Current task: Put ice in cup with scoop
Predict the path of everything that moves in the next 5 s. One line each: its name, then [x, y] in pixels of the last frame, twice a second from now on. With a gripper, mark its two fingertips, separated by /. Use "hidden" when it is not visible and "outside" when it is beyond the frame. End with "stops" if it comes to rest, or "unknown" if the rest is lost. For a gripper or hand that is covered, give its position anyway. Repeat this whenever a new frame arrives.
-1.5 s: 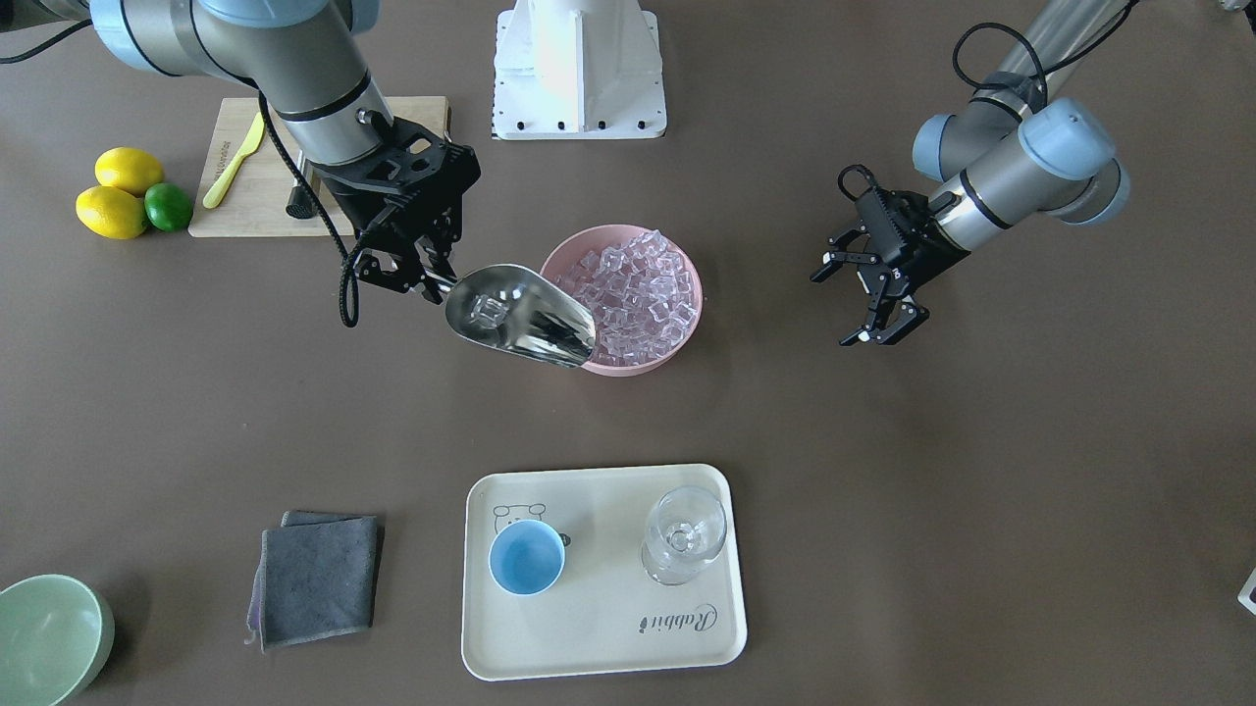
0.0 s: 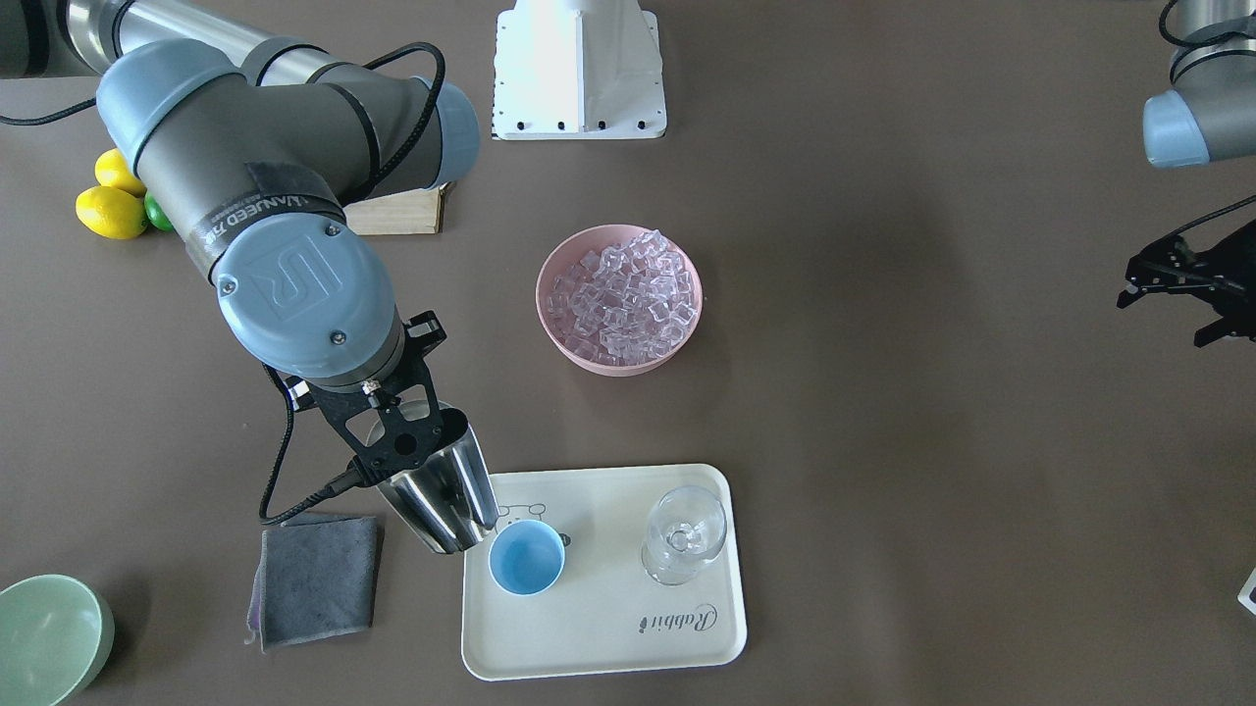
metal ice scoop: [434, 477] [455, 477] [475, 480] [476, 480] [407, 453] [253, 409] [119, 372] [130, 379] [158, 378] [201, 368] [215, 365]
robot's left gripper: [1182, 340]/[1112, 305] outside outside outside outside outside outside outside stops
robot's right gripper: [391, 369]/[372, 379] [399, 339]/[380, 348] [420, 346]/[401, 356] [423, 348]/[404, 358] [355, 342]/[335, 353] [226, 308]/[203, 316] [129, 274]/[105, 276] [143, 302]/[123, 301] [225, 299]/[209, 298] [245, 299]/[229, 300] [259, 300]/[226, 302]

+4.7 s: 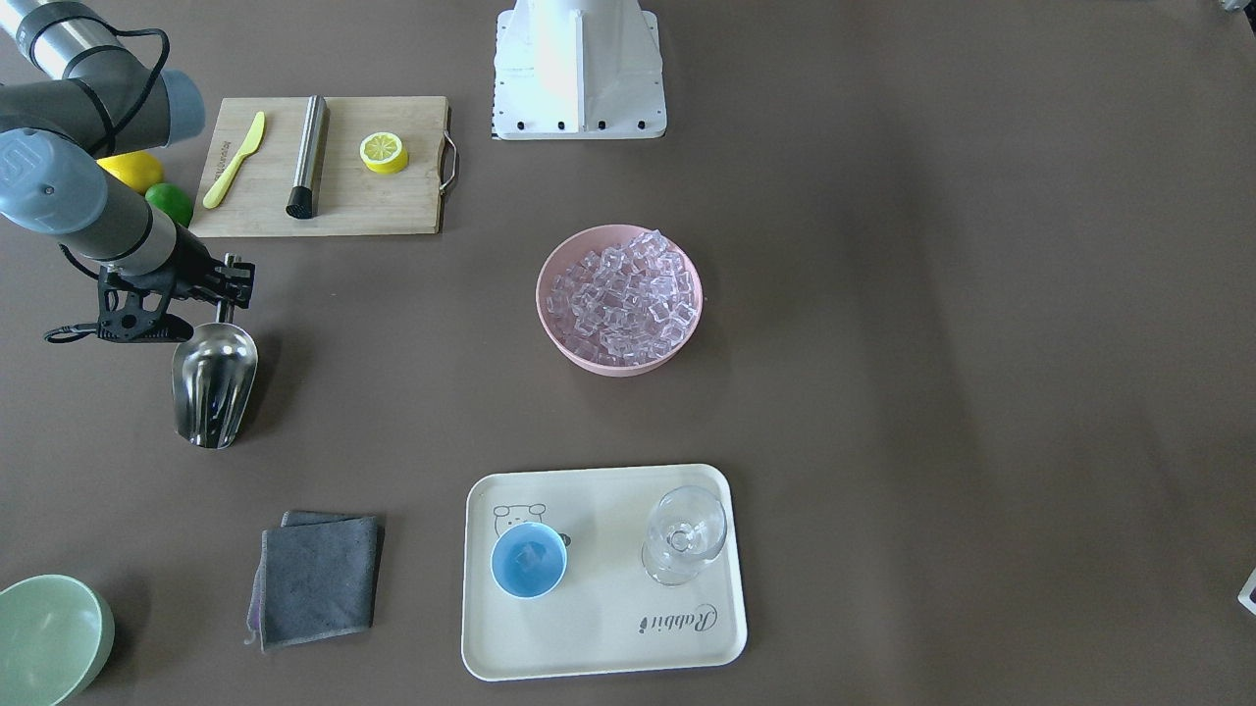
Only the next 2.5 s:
robot's right gripper: [247, 302]/[230, 302] [264, 296]/[213, 299] [176, 313]/[97, 318] outside outside outside

